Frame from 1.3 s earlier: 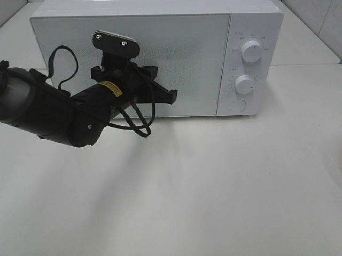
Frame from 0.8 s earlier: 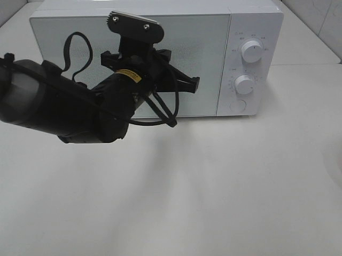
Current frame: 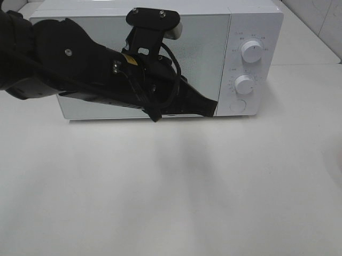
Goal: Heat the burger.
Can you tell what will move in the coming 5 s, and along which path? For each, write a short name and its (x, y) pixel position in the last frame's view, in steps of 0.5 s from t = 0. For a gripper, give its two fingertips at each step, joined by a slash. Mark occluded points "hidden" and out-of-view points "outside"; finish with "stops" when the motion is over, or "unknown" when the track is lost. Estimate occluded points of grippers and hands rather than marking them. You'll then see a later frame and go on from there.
black robot gripper: (216, 103)/(214, 113) (218, 133)/(215, 142) (159, 140)/(153, 150) (77, 145)/(70, 154) outside outside outside outside outside outside outside

